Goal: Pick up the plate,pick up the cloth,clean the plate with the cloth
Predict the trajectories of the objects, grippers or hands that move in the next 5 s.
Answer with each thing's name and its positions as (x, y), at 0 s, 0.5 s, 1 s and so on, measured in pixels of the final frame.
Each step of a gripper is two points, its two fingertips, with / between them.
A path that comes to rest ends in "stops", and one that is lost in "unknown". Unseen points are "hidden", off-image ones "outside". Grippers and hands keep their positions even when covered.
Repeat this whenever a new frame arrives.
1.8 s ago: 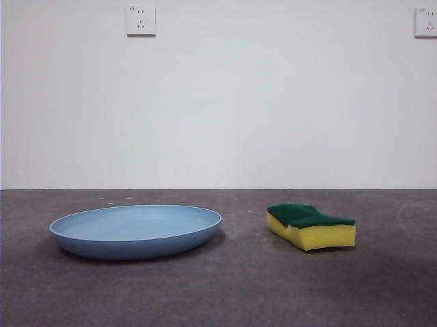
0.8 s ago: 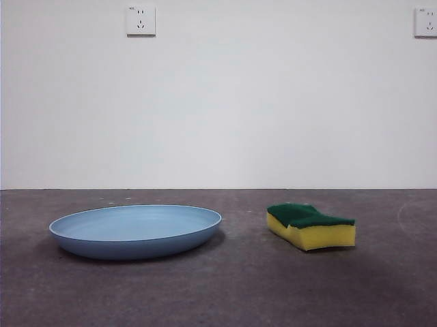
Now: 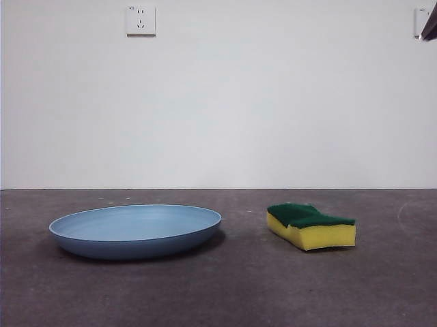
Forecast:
blue plate: (135, 232) (135, 232) (135, 232) (135, 232) (139, 234) (136, 164) (117, 124) (124, 123) (118, 130) (184, 137) (211, 118)
yellow and green sponge: (311, 227) (311, 227) (311, 227) (311, 227) (311, 227) (311, 227) (311, 227) (309, 227) (302, 223) (237, 106) (171, 110)
left gripper: outside (26, 99)/(1, 116) (70, 189)/(26, 205) (96, 219)/(53, 230) (87, 231)/(76, 232) (82, 147)/(71, 145) (64, 105)/(55, 104) (72, 103)/(62, 102) (66, 106)/(57, 104) (125, 125)/(116, 124) (143, 112)/(135, 112)
right gripper: (421, 39)/(436, 66) (388, 61)/(436, 87) (378, 58)/(432, 86) (360, 54)/(412, 84) (359, 54)/(412, 84) (320, 67)/(367, 91) (283, 193)/(330, 198) (288, 226)/(322, 219) (298, 215)/(311, 212) (237, 98)/(248, 99) (173, 103)/(186, 106)

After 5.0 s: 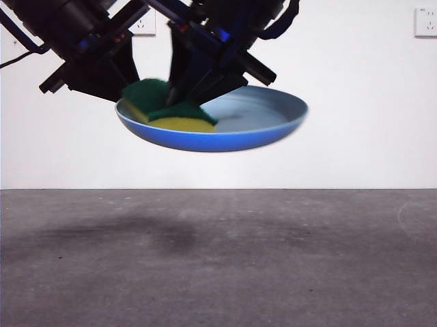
blue plate: (212, 117) (170, 143) (187, 131) (200, 122) (176, 140) (142, 210) (145, 232) stops
yellow and green sponge: (169, 110) (253, 134) (242, 134) (230, 126) (207, 78) (240, 26) (282, 97) (293, 204) (304, 228) stops
left gripper: (143, 111)/(135, 111) (110, 131)/(100, 129) (125, 119)/(116, 118) (136, 111)/(128, 111) (116, 128)/(107, 126) (92, 188)/(78, 186) (111, 148)/(75, 153) (97, 54)/(48, 70) (85, 34)/(39, 50) (58, 23)/(10, 12) outside
right gripper: (170, 104)/(183, 106) (252, 131)/(263, 128) (247, 128)/(260, 126) (238, 118)/(252, 116) (212, 74)/(224, 73) (243, 18)/(255, 18) (281, 89)/(294, 86) (280, 204)/(306, 194) (272, 185)/(322, 184) (310, 57)/(362, 39) (360, 29)/(373, 28)

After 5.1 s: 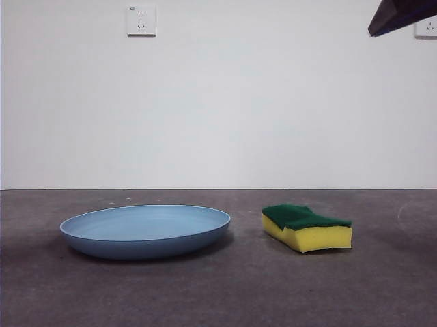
right gripper: (370, 31)/(374, 35) (371, 27)/(374, 32) (371, 27)/(374, 32) (371, 27)/(374, 32) (371, 27)/(374, 32) (371, 27)/(374, 32) (371, 27)/(374, 32) (401, 9)/(404, 14) outside outside outside

